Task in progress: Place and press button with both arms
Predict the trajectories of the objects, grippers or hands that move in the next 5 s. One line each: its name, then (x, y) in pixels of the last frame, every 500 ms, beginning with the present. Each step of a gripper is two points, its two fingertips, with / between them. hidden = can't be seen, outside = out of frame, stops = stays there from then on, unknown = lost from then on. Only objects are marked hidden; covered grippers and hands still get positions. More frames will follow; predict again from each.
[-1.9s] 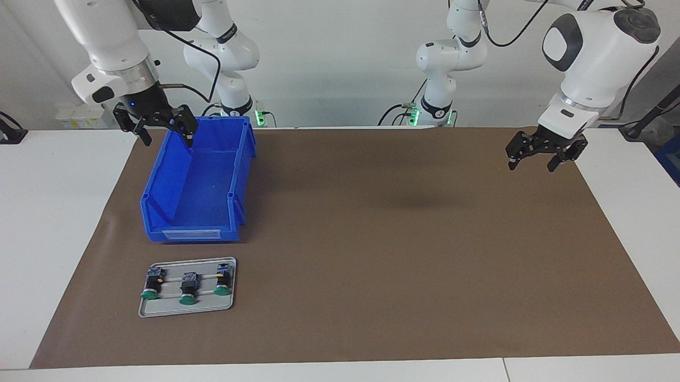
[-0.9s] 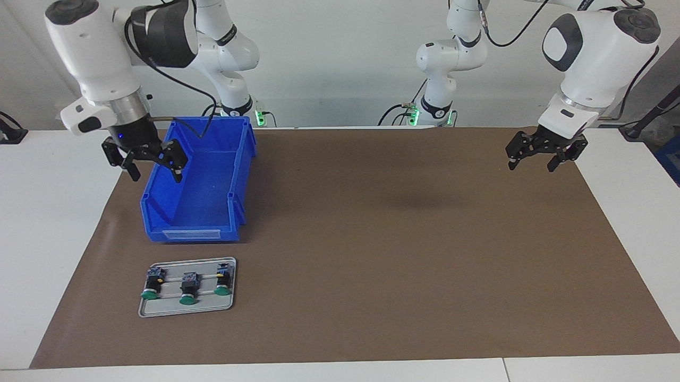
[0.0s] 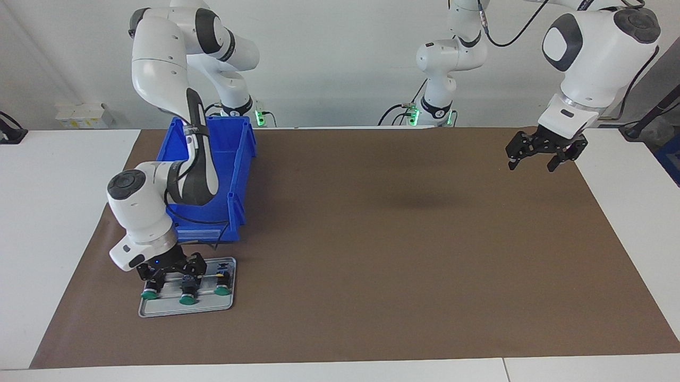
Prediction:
green-capped push button: (189, 288) (188, 288) (186, 290) (191, 281) (199, 270) (269, 241) (333, 216) (366, 210) (391, 212) stops
robot's right gripper: (163, 285)/(198, 282) (170, 285)/(200, 282) (180, 287)/(194, 285) (167, 279)/(181, 282) (208, 258)/(213, 269) (295, 227)/(297, 239) (351, 206)/(352, 217) (383, 211)/(384, 221) (397, 208)/(398, 217) (398, 212)/(399, 220) (400, 204)/(404, 223)

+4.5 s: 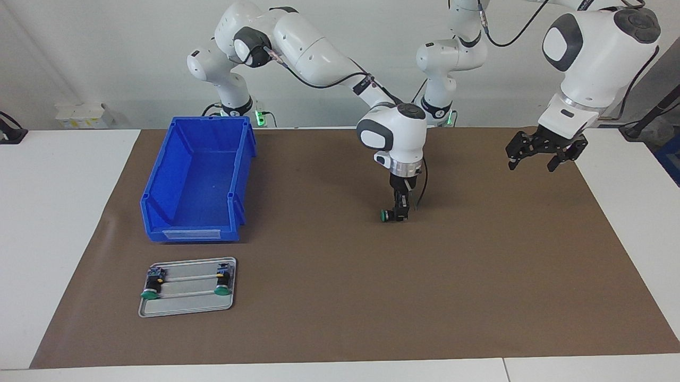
robot's left gripper: (514, 167)/(551, 168) (514, 167)/(551, 168) (514, 167)/(551, 168) (511, 167)/(547, 168) (497, 167)/(535, 174) (456, 173)/(487, 193) (426, 182)/(443, 206) (421, 188)/(432, 212) (406, 200)/(415, 224) (388, 199)/(397, 222) (385, 200)/(393, 224)
robot's right gripper: (398, 212)/(399, 220) (400, 204)/(404, 223) (357, 205)/(367, 225) (277, 209)/(298, 228) (205, 208)/(237, 220) (163, 166)/(202, 173) (143, 139)/(184, 141) (146, 142)/(186, 144) stops

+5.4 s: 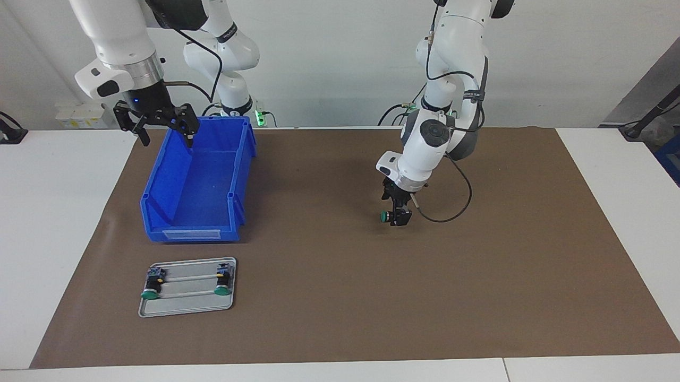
green-capped push button: (394, 215) (394, 215) (394, 215) (394, 216) (394, 218) (395, 218) (400, 221) (405, 224) (413, 222) (419, 218) (412, 214)
robot's left gripper: (385, 201)/(394, 224) (385, 204)/(394, 227) (385, 207)/(394, 230) (385, 211)/(392, 229) (387, 218)/(391, 226) (387, 218)/(391, 226) (393, 223)/(397, 231) (395, 223)/(400, 232) (416, 220)/(420, 229) (411, 215)/(415, 225) (403, 213)/(407, 222)

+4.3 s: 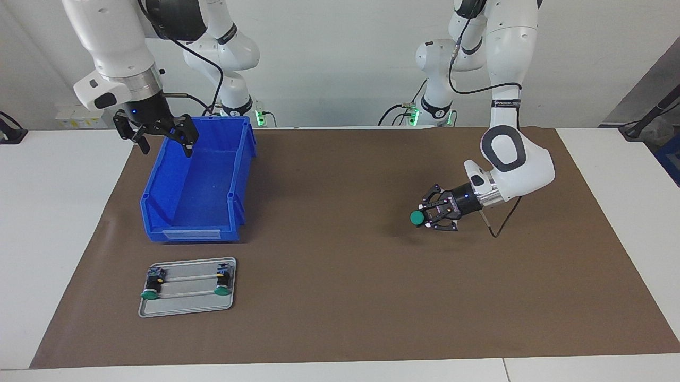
green-capped push button: (421, 219) (414, 215) (407, 212) (401, 210) (397, 211) (388, 210) (384, 210) stops
robot's left gripper: (416, 217)/(420, 227) (405, 213)/(409, 223) (400, 211)/(404, 221) (395, 208)/(398, 218) (392, 208)/(395, 217) (384, 208)/(387, 217) (379, 207)/(381, 216) (379, 207)/(381, 216) (379, 207)/(382, 216) (380, 206)/(384, 219) (382, 200)/(390, 224)

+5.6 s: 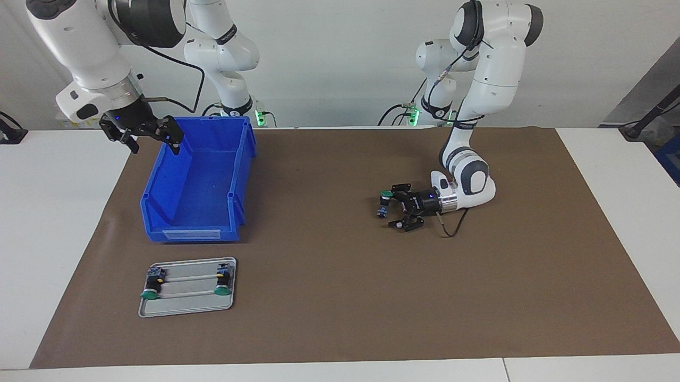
robot's left gripper: (382, 201)/(390, 226) (382, 202)/(390, 227) (383, 203)/(391, 228) (392, 198)/(400, 224) (424, 190)/(431, 221) (441, 179)/(450, 213) (389, 186)/(411, 210) (381, 197)/(389, 202) (387, 203)/(387, 203) stops

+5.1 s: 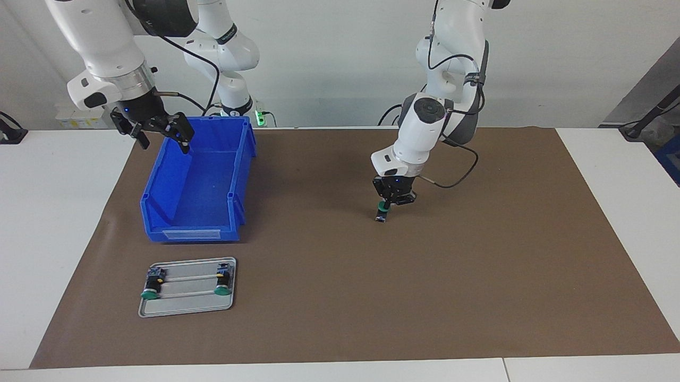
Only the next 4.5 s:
green-capped push button: (382, 211) (382, 210) (382, 210) (382, 210) (382, 210) (382, 210) (381, 210) (379, 210) (364, 206) (272, 184)
robot's left gripper: (386, 207)/(387, 207) (385, 208)/(385, 208) (416, 204)/(425, 208) (473, 201)/(506, 209) (505, 171)/(545, 174) (527, 162)/(566, 162) (519, 171)/(555, 168) (516, 170)/(551, 166) stops
robot's right gripper: (148, 146)/(185, 151) (148, 145)/(185, 150) (169, 150)/(205, 155) (292, 167)/(322, 176) (358, 191)/(384, 202) (371, 208)/(397, 218) (369, 205)/(395, 214) (374, 211)/(384, 215) (352, 206)/(363, 208) (244, 178)/(258, 180)

